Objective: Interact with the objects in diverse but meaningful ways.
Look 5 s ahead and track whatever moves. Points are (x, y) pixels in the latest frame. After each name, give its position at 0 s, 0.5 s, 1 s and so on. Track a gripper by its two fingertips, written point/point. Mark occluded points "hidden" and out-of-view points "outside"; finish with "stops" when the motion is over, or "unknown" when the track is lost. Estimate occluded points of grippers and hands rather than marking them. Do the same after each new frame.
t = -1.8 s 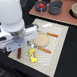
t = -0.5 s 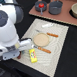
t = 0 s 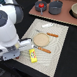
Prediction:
brown toy sausage: (17, 53) (17, 53) (15, 49) (13, 41) (10, 33) (14, 27) (19, 25) (23, 26) (23, 28) (23, 29) (23, 30)
gripper: (14, 55)/(21, 53) (16, 54)/(19, 53) (14, 51)/(17, 50) (10, 43)/(13, 42) (9, 33)/(12, 32) (14, 28)/(16, 27) (19, 26)/(21, 25) (23, 26)/(24, 25) (23, 29)/(25, 28) (23, 30)/(25, 29) (22, 30)/(29, 25)

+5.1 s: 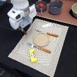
gripper: (23, 29)/(30, 23) (31, 23)/(38, 17) (39, 19)/(45, 13) (43, 18)/(47, 11) (48, 19)/(49, 13) (51, 23)/(51, 16) (49, 27)/(50, 20) (47, 28)/(49, 21) (48, 27)/(48, 22) (48, 26)/(48, 23) (49, 25)/(49, 22)

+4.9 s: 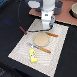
white toy fish: (48, 26) (50, 21) (52, 12) (51, 1) hidden hidden hidden hidden hidden (41, 6) (41, 6)
gripper: (48, 25)/(49, 23) (50, 20)/(51, 18) (52, 10)/(52, 7) outside outside outside outside outside outside outside outside

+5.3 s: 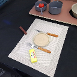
gripper: outside (38, 0)/outside (33, 10)/(32, 3) (28, 16)/(29, 9) (23, 21)/(29, 14) (21, 24)/(29, 19) (22, 28)/(30, 23) (21, 31)/(29, 26) (19, 32)/(28, 27) (18, 33)/(26, 28) (20, 32)/(25, 29)

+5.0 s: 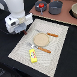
brown toy sausage: (23, 31) (22, 31) (21, 27) (21, 17) hidden hidden hidden hidden hidden hidden hidden
gripper: (20, 32)/(25, 29) (21, 31)/(23, 30) (20, 27)/(21, 27) (21, 14)/(23, 13) (27, 3)/(28, 2) outside outside outside outside outside outside

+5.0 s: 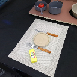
brown toy sausage: hidden (42, 1) (42, 2) (41, 3) (41, 4) (41, 4) (41, 4) hidden hidden hidden (41, 4)
gripper: outside outside (42, 0)/outside (42, 1)/outside (42, 1)/outside (42, 1)/outside (41, 6)/(44, 0) (39, 13)/(44, 7) (37, 21)/(43, 15) (34, 30)/(42, 24) (30, 41)/(40, 33)

